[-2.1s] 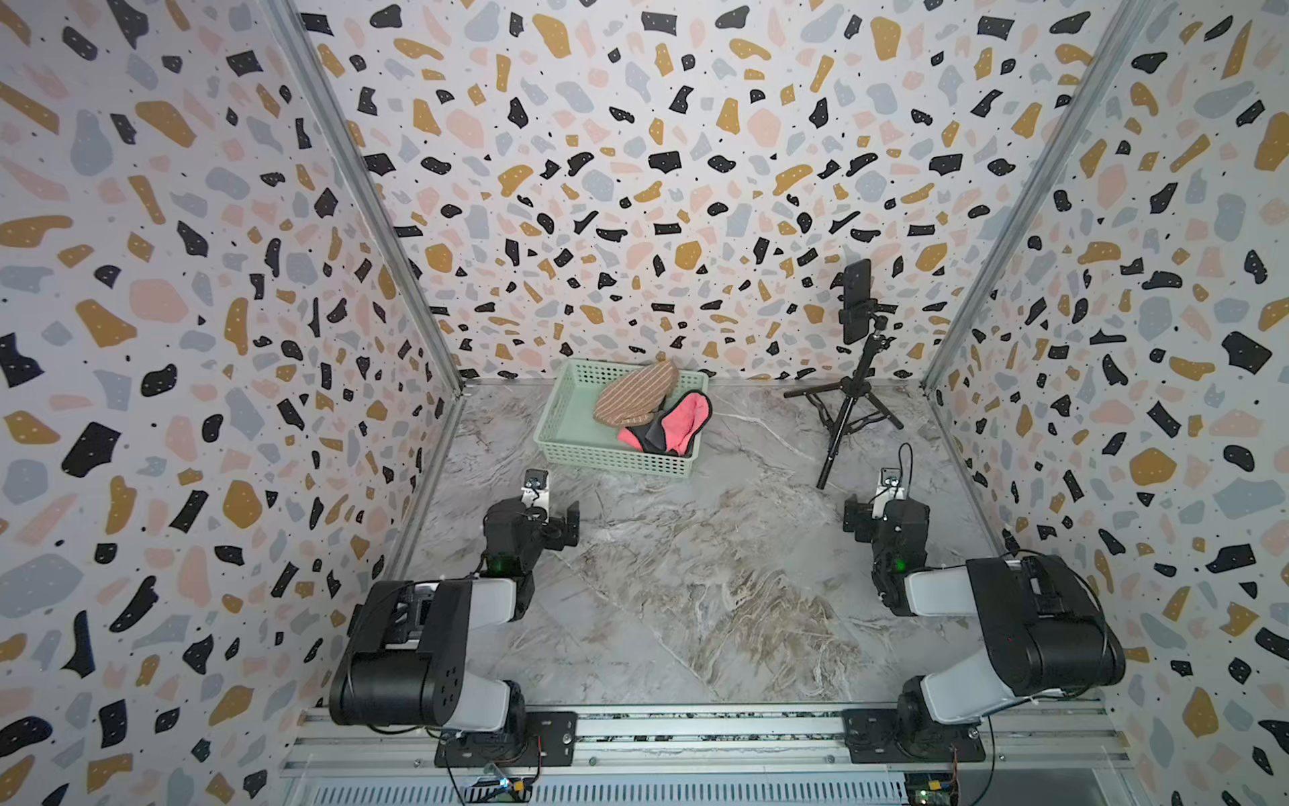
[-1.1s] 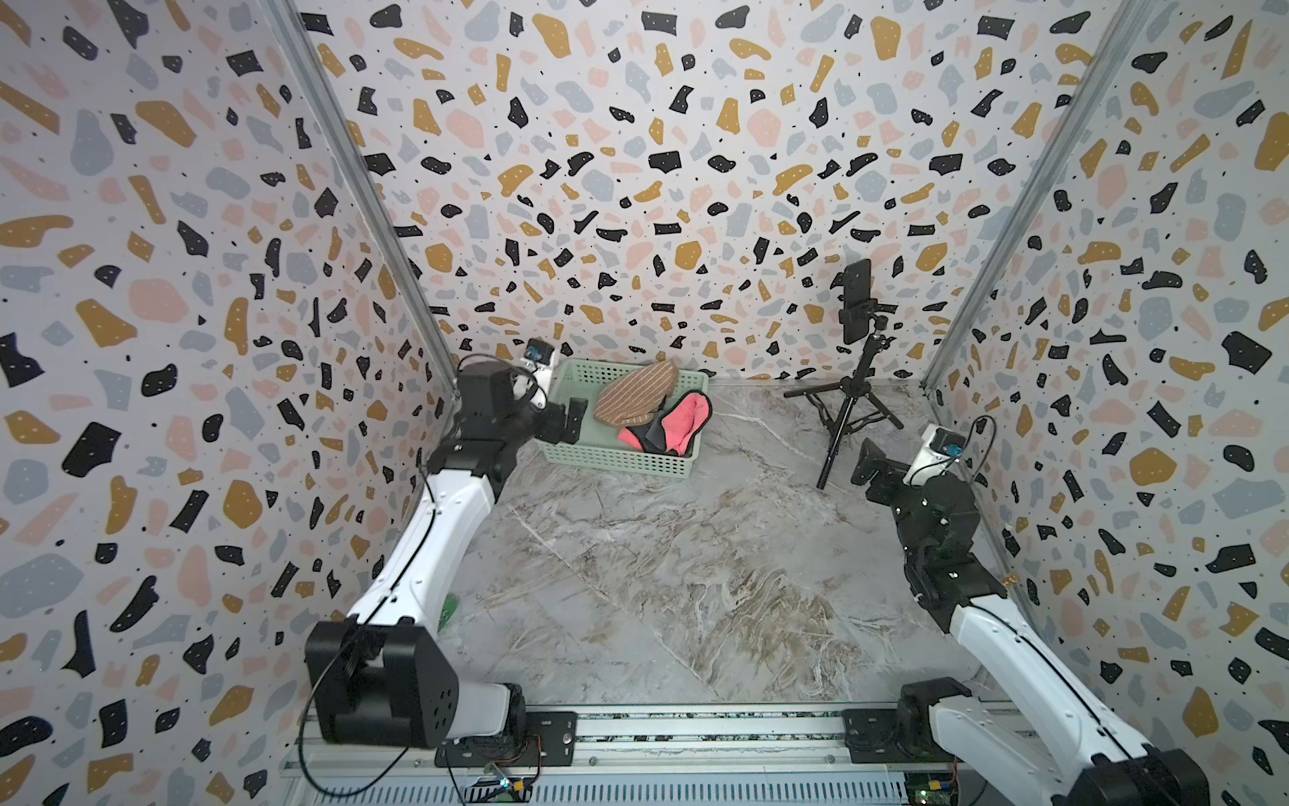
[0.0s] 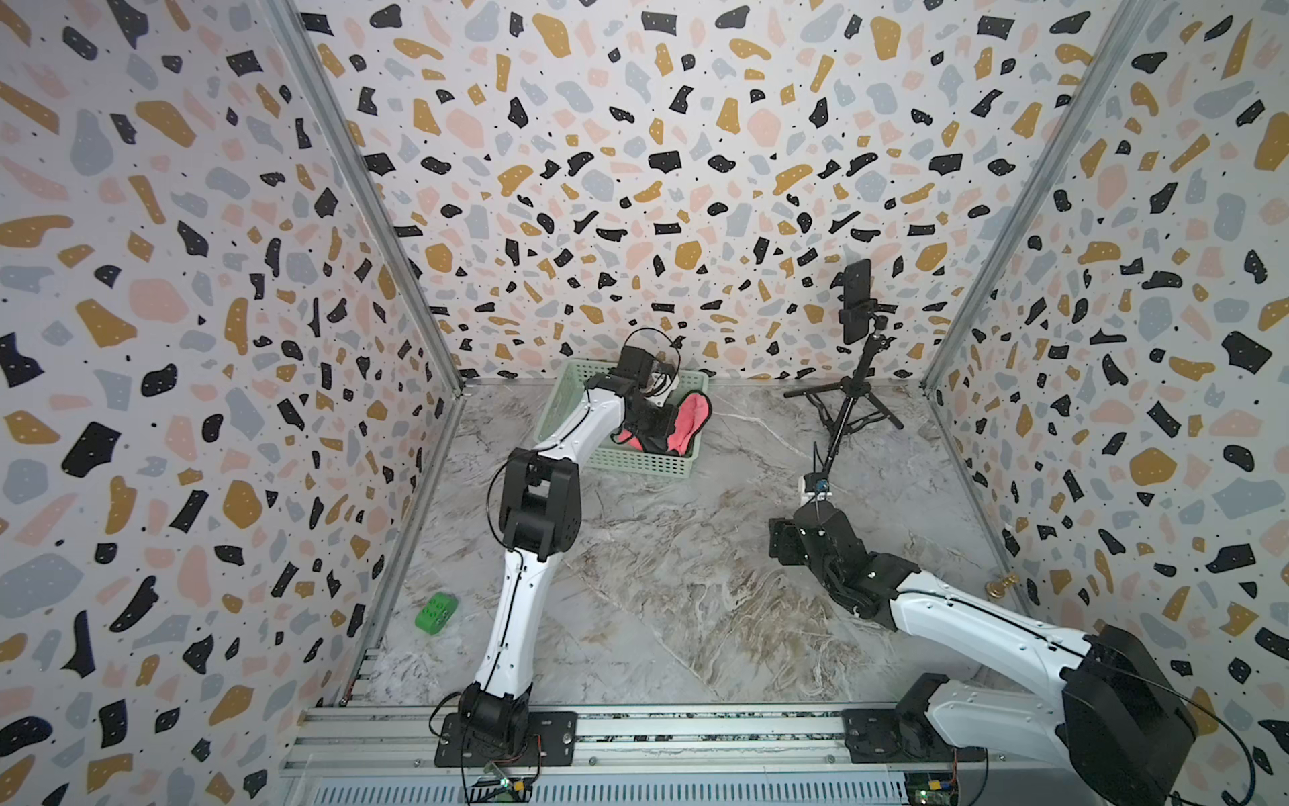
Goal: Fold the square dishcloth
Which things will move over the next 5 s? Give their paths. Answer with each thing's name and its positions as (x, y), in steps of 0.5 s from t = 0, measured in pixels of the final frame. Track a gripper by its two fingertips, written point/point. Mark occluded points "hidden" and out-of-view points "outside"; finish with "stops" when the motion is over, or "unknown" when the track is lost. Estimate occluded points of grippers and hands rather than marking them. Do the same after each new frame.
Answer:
pink and grey dishcloth: (669, 425) (667, 417) (648, 484) (650, 490) (648, 488) (649, 493) (656, 510) (661, 538) (661, 607) (672, 604) (681, 602)
brown striped dishcloth: (637, 393) (637, 397) (642, 415) stops
robot's left gripper: (677, 431)/(678, 431) (660, 404)/(661, 405) (625, 491)/(625, 492) (612, 513)/(612, 515) (603, 512)/(604, 513) (585, 489)/(585, 490) (592, 422)/(592, 423) (585, 580)/(586, 581) (583, 627)/(581, 662) (592, 550)/(599, 569) (624, 539)/(629, 553)
robot's right gripper: (770, 522)/(809, 521) (756, 522)/(795, 517) (707, 547)/(749, 521) (653, 589)/(683, 543) (670, 521)/(672, 518) (712, 466)/(712, 466) (726, 424)/(727, 423) (724, 577)/(725, 577) (714, 597)/(738, 574) (705, 559)/(717, 555) (741, 566)/(756, 564)

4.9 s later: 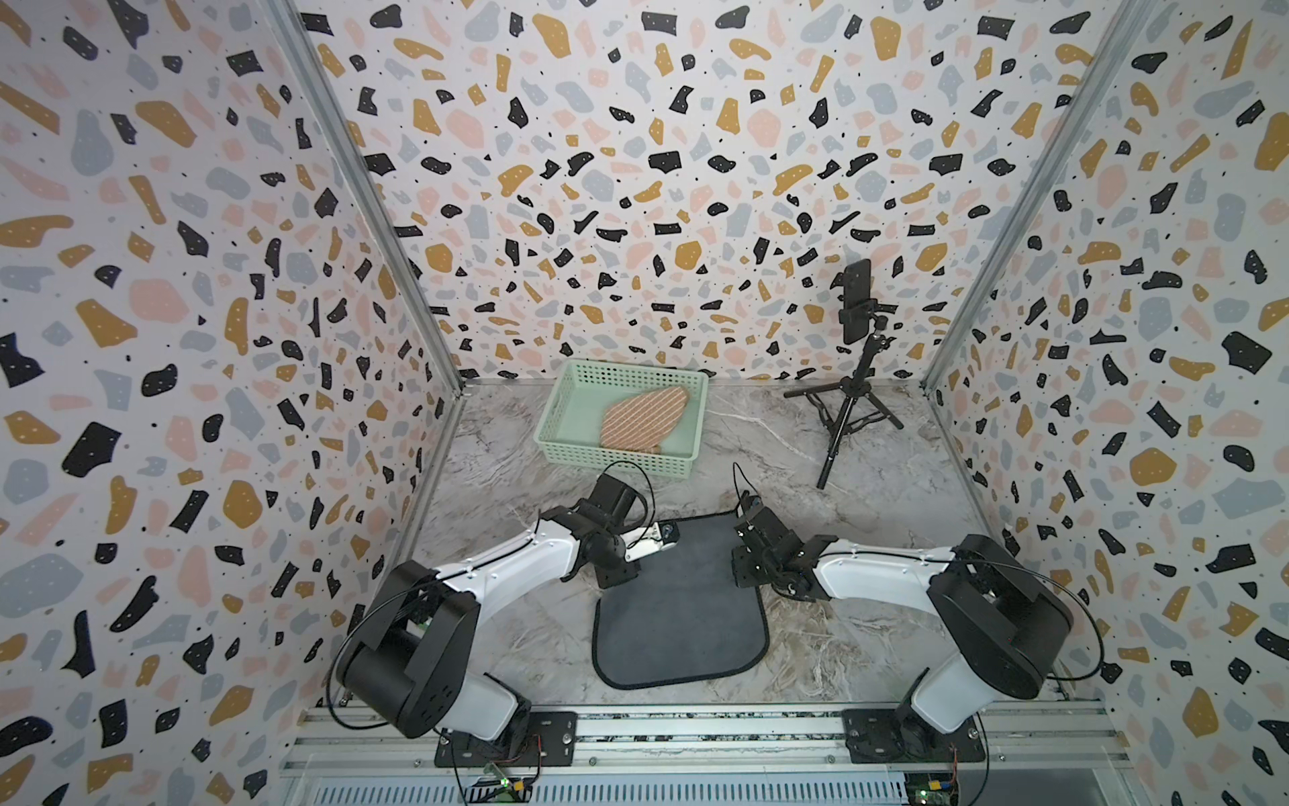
pink and grey dishcloth: (681, 602) (683, 600) (659, 572) (659, 572) (659, 572) (659, 571) (658, 568) (654, 565) (649, 563) stops
robot's left gripper: (627, 552)/(632, 568) (619, 532)/(625, 545) (603, 497)/(609, 512) (581, 567)/(582, 594) (587, 632)/(583, 648) (585, 631)/(585, 632) (578, 620)/(578, 621) (574, 604)/(573, 605) (598, 526)/(598, 527) (616, 507)/(616, 507) (612, 496)/(612, 498)
robot's right gripper: (737, 563)/(749, 561) (725, 565)/(746, 560) (725, 600)/(746, 593) (711, 654)/(728, 628) (712, 662)/(723, 637) (706, 653)/(715, 631) (710, 643)/(711, 643) (711, 644)/(711, 643) (716, 584)/(716, 584) (726, 559)/(727, 559) (729, 547)/(736, 541)

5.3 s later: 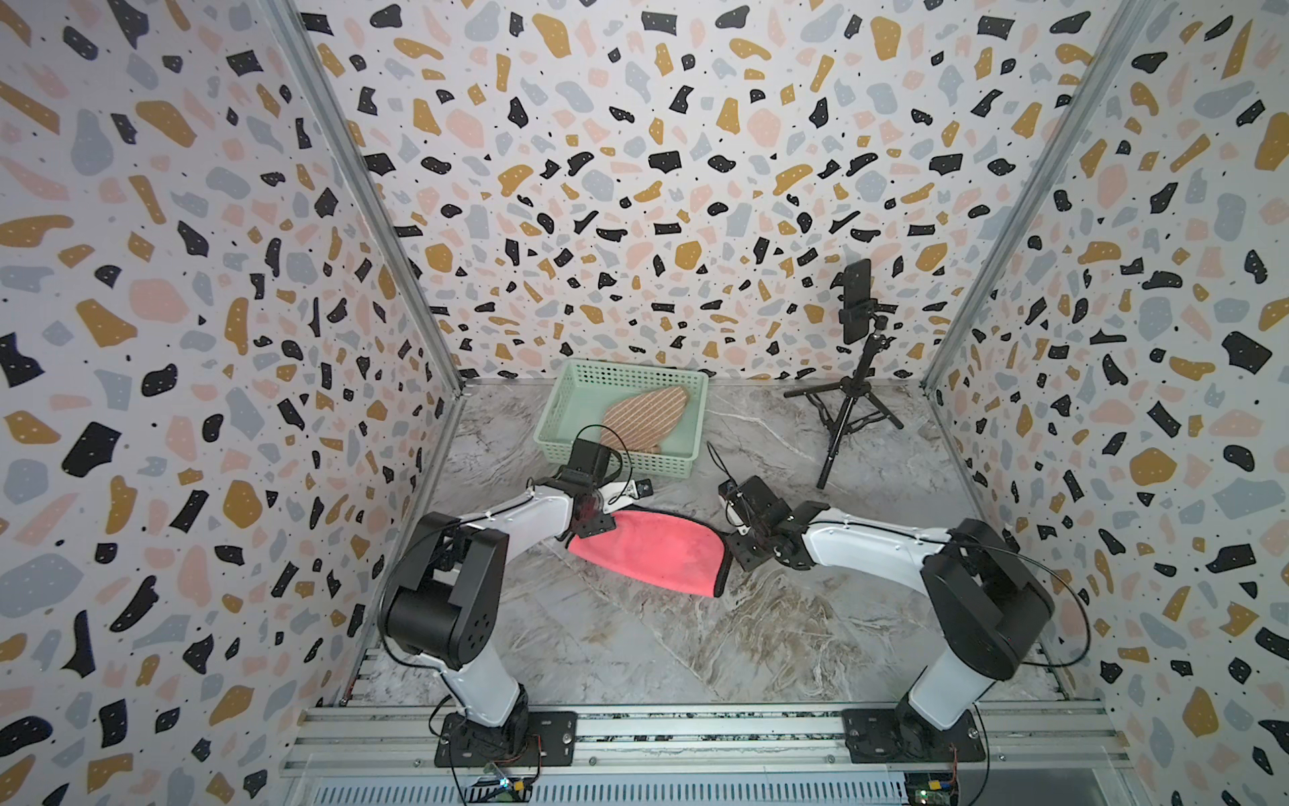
pink and grey dishcloth: (652, 550) (654, 559) (655, 568) (658, 573) (658, 581) (655, 583) (662, 579) (669, 575) (668, 577) (663, 583) (653, 594)
robot's left gripper: (594, 487)/(603, 520) (585, 495)/(595, 531) (578, 497)/(589, 532) (585, 496)/(598, 533) (592, 501)/(601, 536) (601, 471)/(614, 511) (626, 615)/(617, 662) (646, 638)/(636, 671) (652, 632)/(650, 637) (622, 649)/(621, 651) (612, 638)/(612, 640)
robot's right gripper: (737, 548)/(752, 538) (701, 557)/(701, 557) (709, 617)/(709, 617) (701, 579)/(701, 579) (691, 638)/(691, 638) (677, 562)/(677, 562) (668, 530)/(668, 530) (684, 537)/(684, 537) (686, 539)/(686, 539) (665, 556)/(665, 556) (640, 617)/(640, 617)

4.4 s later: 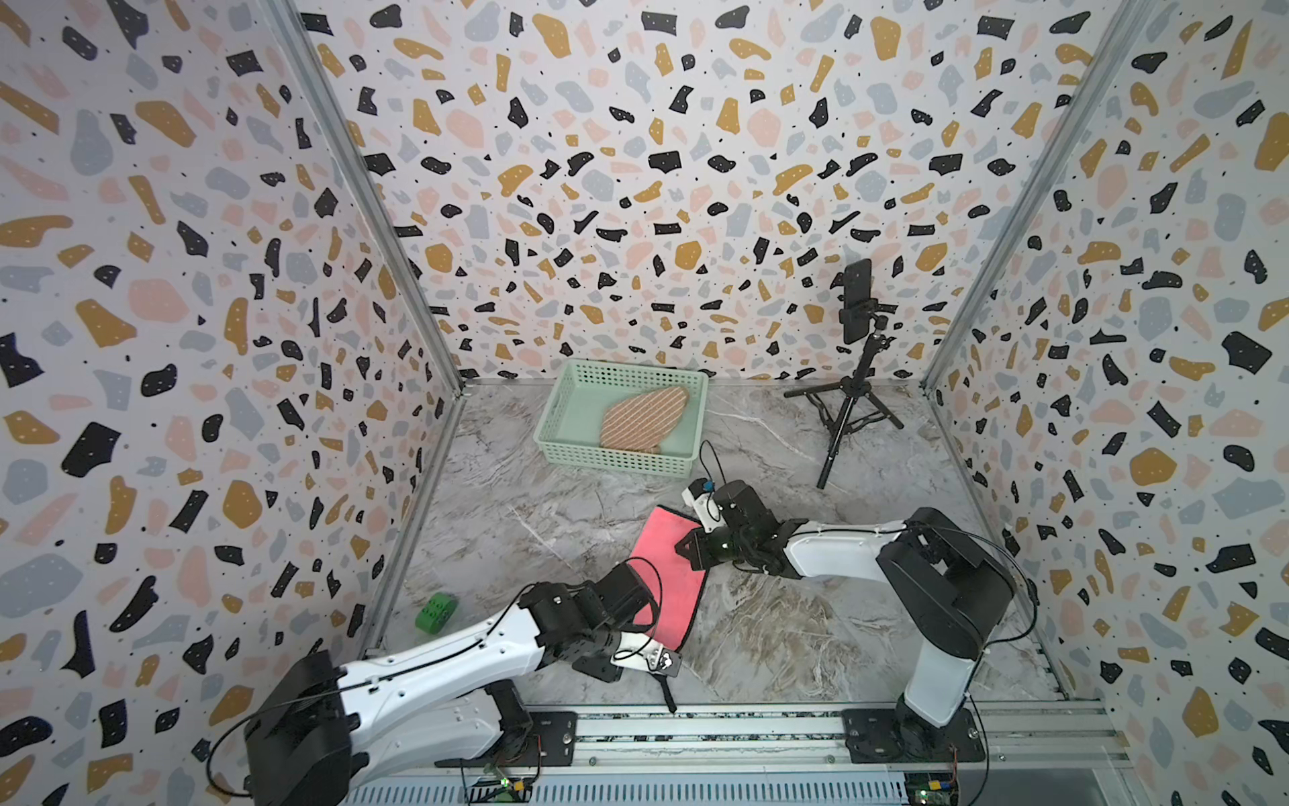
pink and grey dishcloth: (665, 580) (655, 592) (654, 602) (653, 607) (651, 599) (651, 592) (648, 584) (644, 574) (641, 567) stops
robot's left gripper: (627, 646)/(626, 648) (609, 648)/(609, 650) (631, 609)/(630, 610) (646, 581)/(645, 583) (657, 554)/(656, 559) (641, 490)/(644, 523) (636, 529)/(640, 545) (616, 499)/(626, 522) (608, 544)/(618, 566) (597, 549)/(605, 574) (624, 536)/(631, 565)
robot's right gripper: (675, 550)/(675, 550) (639, 617)/(639, 617) (666, 569)/(666, 569) (706, 537)/(706, 537) (726, 543)/(726, 543) (731, 536)/(731, 536) (677, 575)/(677, 575) (684, 567)/(684, 567) (662, 597)/(662, 597) (675, 592)/(675, 592) (738, 538)/(765, 533)

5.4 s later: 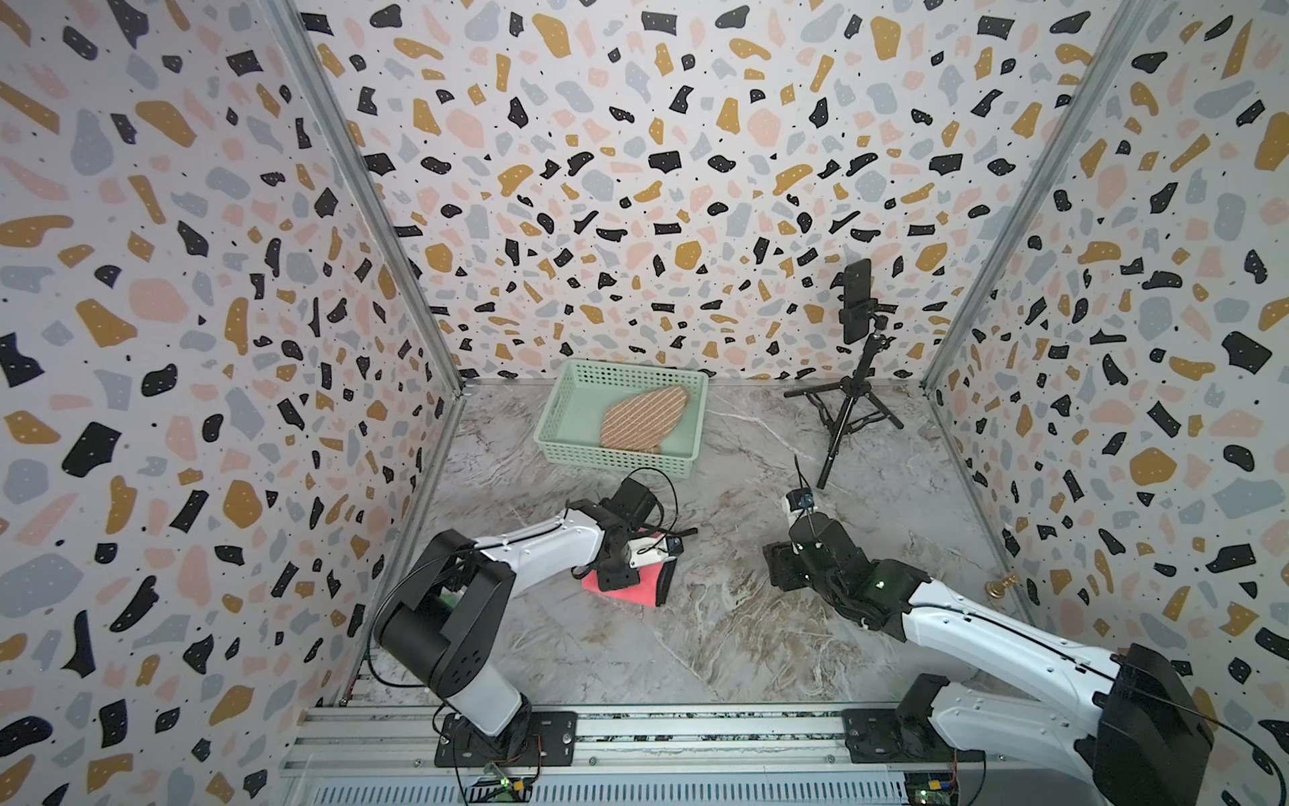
pink and grey dishcloth: (630, 568) (548, 548) stops
brown striped dishcloth: (642, 419) (642, 419) (642, 419) (642, 419) (642, 419) (642, 422) (641, 423) (639, 422) (638, 420) (637, 418) (657, 512)
robot's left gripper: (618, 556)/(622, 582) (536, 544)/(543, 568) (589, 397)/(616, 424) (614, 417)/(644, 433) (625, 426)/(638, 433) (626, 434)/(627, 435) (621, 373)/(652, 391) (622, 437)/(652, 452) (631, 463)/(632, 464) (623, 401)/(624, 402) (640, 479)/(641, 480)
robot's right gripper: (764, 550)/(797, 543) (758, 556)/(790, 549) (743, 560)/(788, 550) (733, 564)/(777, 551) (731, 564)/(767, 553) (739, 560)/(765, 551) (739, 560)/(773, 549) (737, 563)/(773, 551) (739, 561)/(771, 550) (743, 557)/(768, 549) (724, 576)/(756, 554)

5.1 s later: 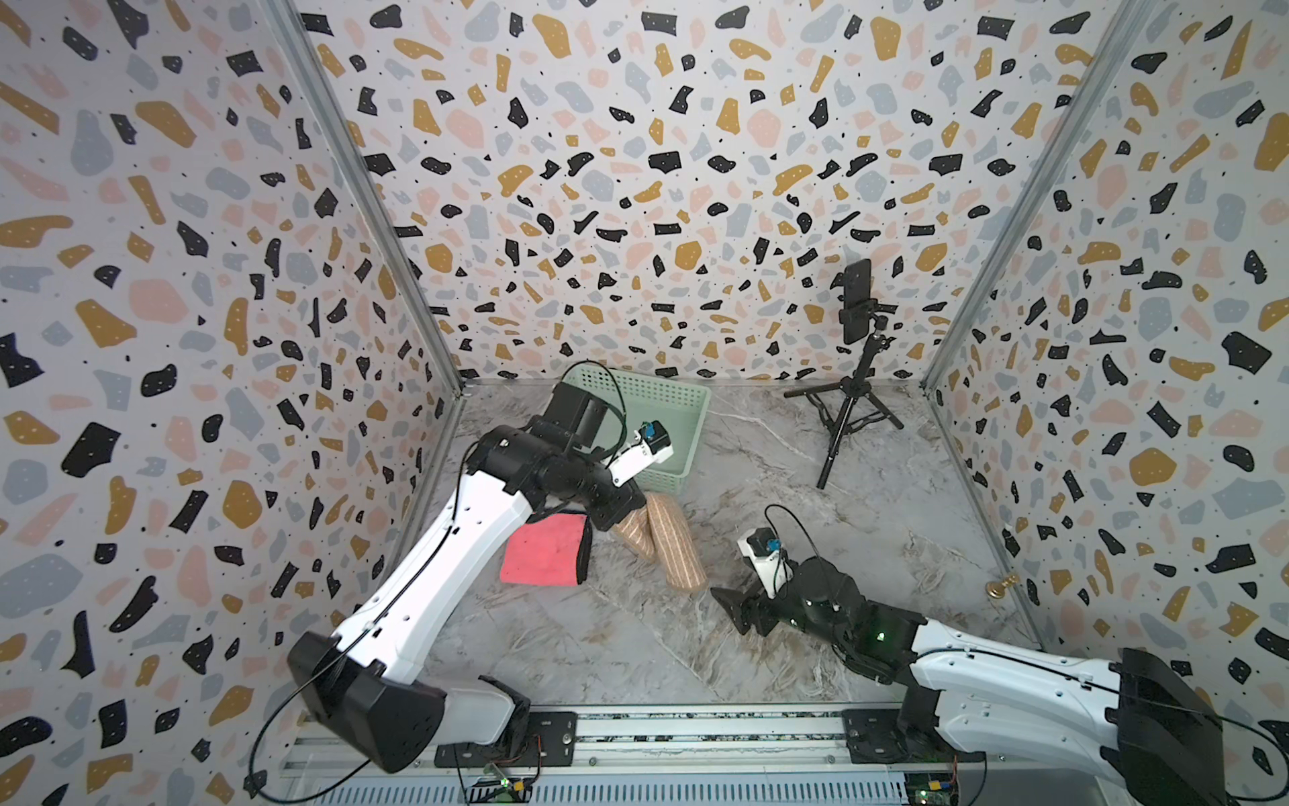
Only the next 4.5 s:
brown striped dishcloth: (663, 536) (656, 592) (651, 596) (671, 575) (693, 553) (694, 553) (697, 559) (690, 606) (683, 611) (676, 605)
robot's left gripper: (642, 501)/(643, 502) (617, 548)/(626, 562) (585, 570)/(592, 608) (604, 573)/(610, 602) (628, 575)/(629, 601) (639, 573)/(639, 604) (634, 573)/(634, 574) (599, 593)/(599, 594) (638, 585)/(638, 586) (619, 556)/(619, 556)
robot's right gripper: (713, 588)/(745, 558) (724, 575)/(752, 556) (677, 660)/(707, 620) (712, 567)/(712, 567) (755, 568)/(792, 557) (726, 605)/(760, 595) (720, 573)/(721, 573) (752, 584)/(752, 584) (759, 568)/(784, 575) (732, 592)/(757, 590)

